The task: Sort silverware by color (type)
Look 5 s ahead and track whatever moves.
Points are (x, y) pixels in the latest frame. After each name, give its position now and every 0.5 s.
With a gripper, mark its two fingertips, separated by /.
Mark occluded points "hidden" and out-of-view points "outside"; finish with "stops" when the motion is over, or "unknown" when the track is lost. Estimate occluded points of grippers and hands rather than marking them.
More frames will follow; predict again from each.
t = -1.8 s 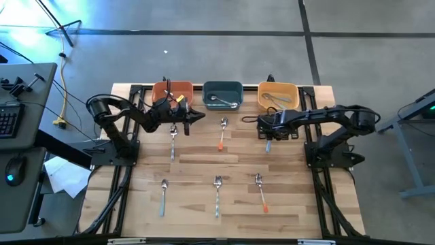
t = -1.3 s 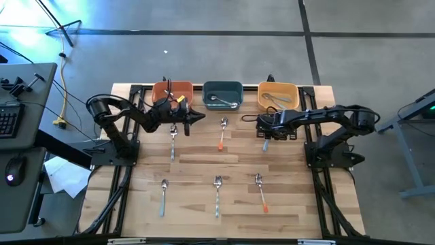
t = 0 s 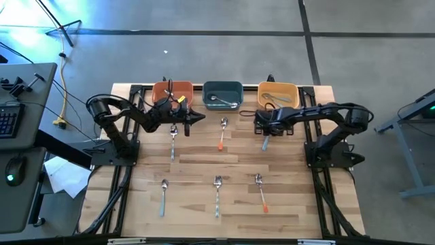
blue-handled spoon: (268, 135) (270, 125) (276, 99) (275, 101) (274, 102) hidden hidden hidden hidden hidden hidden
robot's right gripper: (268, 134)/(272, 135) (268, 127)/(268, 127) (269, 92)/(270, 92) (274, 98)/(274, 97) (270, 95)/(271, 94) (256, 103)/(256, 102) (247, 110)/(247, 110) (246, 111)/(246, 111) (246, 112)/(246, 112) (244, 114)/(244, 114) (245, 104)/(245, 104)

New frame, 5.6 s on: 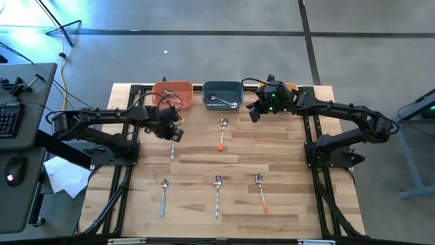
silver spoon: (173, 142) (173, 142) (173, 142) (177, 135) (196, 107) (211, 88) (221, 93) (221, 98) stops
robot's left gripper: (171, 137)/(172, 137) (170, 140)/(176, 141) (171, 143)/(176, 145) (175, 144)/(176, 144) (195, 109)/(195, 109) (213, 84)/(214, 84) (220, 93)/(220, 93) (219, 98)/(219, 99) (219, 84)/(221, 87) (211, 94)/(211, 94) (207, 96)/(207, 96)
robot's right gripper: (247, 107)/(247, 107) (247, 107)/(247, 107) (247, 106)/(247, 106) (247, 105)/(248, 105) (248, 106)/(248, 106) (251, 102)/(251, 102) (251, 101)/(251, 101) (249, 96)/(249, 96) (248, 106)/(248, 106) (251, 156)/(253, 155) (260, 192)/(265, 190)

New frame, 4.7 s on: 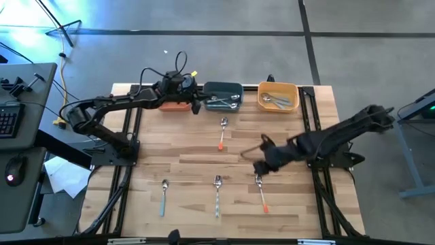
orange-handled spoon: (262, 193) (262, 193) (260, 191) (254, 176) (238, 138) (228, 103) (227, 101) (226, 101) (214, 86) (193, 90) (176, 94)
robot's left gripper: (208, 96)/(208, 96) (208, 95)/(208, 95) (208, 95)/(208, 95) (207, 99)/(207, 99) (209, 110)/(209, 110) (218, 108)/(216, 111) (232, 108)/(230, 111) (232, 105)/(232, 105) (221, 92)/(221, 92) (181, 89)/(181, 89) (177, 98)/(177, 98)
robot's right gripper: (256, 172)/(259, 170) (257, 191)/(263, 190) (259, 189)/(263, 188) (252, 177)/(252, 177) (234, 131)/(234, 131) (229, 100)/(229, 100) (228, 99)/(228, 99) (229, 97)/(229, 97) (232, 89)/(234, 87) (237, 84)/(239, 82) (237, 83)/(240, 81)

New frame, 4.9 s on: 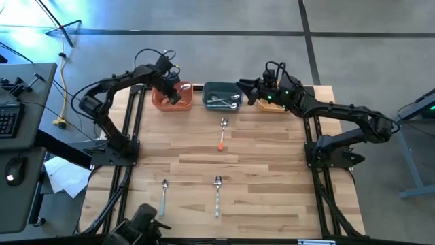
robot's left gripper: (177, 97)/(177, 97) (176, 102)/(176, 102) (172, 93)/(175, 96) (182, 95)/(183, 96) (188, 132)/(188, 132) (170, 160)/(170, 160) (166, 160)/(166, 160) (167, 157)/(167, 157) (163, 168)/(163, 168) (151, 190)/(151, 190) (156, 196)/(158, 197)
robot's right gripper: (237, 83)/(240, 81) (237, 82)/(240, 80) (239, 86)/(241, 83) (244, 107)/(244, 106) (245, 106)/(245, 106) (245, 103)/(245, 103) (243, 110)/(243, 110) (244, 135)/(244, 135) (238, 146)/(238, 146) (226, 141)/(226, 141) (226, 138)/(226, 138)

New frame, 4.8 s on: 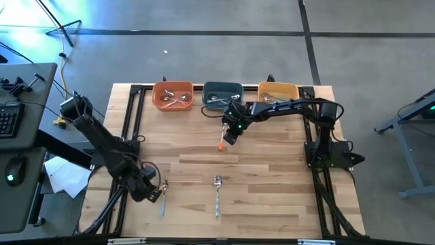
blue-handled spoon: (163, 197) (163, 197) (162, 197) (168, 164) (177, 130) (195, 95) (208, 92) (210, 92) (214, 92) (244, 95) (273, 99)
robot's left gripper: (150, 196)/(150, 196) (161, 196)/(166, 197) (163, 191)/(165, 191) (171, 176)/(171, 176) (174, 121)/(174, 121) (197, 90)/(197, 90) (209, 87)/(209, 87) (215, 84)/(215, 84) (218, 86)/(218, 87) (216, 87)/(217, 87) (216, 90)/(217, 91)
robot's right gripper: (226, 139)/(226, 139) (227, 136)/(227, 136) (227, 136)/(227, 136) (230, 127)/(230, 127) (226, 110)/(226, 110) (216, 107)/(218, 104) (215, 100)/(219, 96) (215, 99)/(218, 95) (217, 97)/(217, 97) (241, 93)/(241, 92) (275, 97)/(276, 96)

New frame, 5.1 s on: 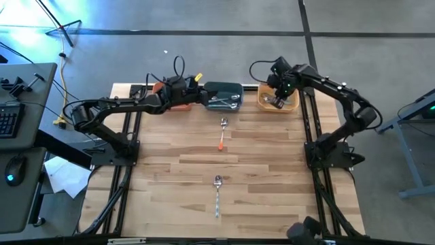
robot's left gripper: (216, 91)/(218, 91) (217, 92)/(218, 92) (218, 93)/(218, 93) (218, 93)/(218, 93) (218, 93)/(218, 93) (217, 93)/(218, 94) (215, 99)/(215, 100) (217, 111)/(218, 112) (219, 132)/(220, 133) stops
robot's right gripper: (278, 96)/(278, 96) (279, 100)/(279, 99) (279, 103)/(280, 102) (279, 102)/(279, 102) (280, 101)/(282, 98) (270, 92)/(270, 92) (266, 97)/(266, 97) (266, 116)/(266, 116) stops

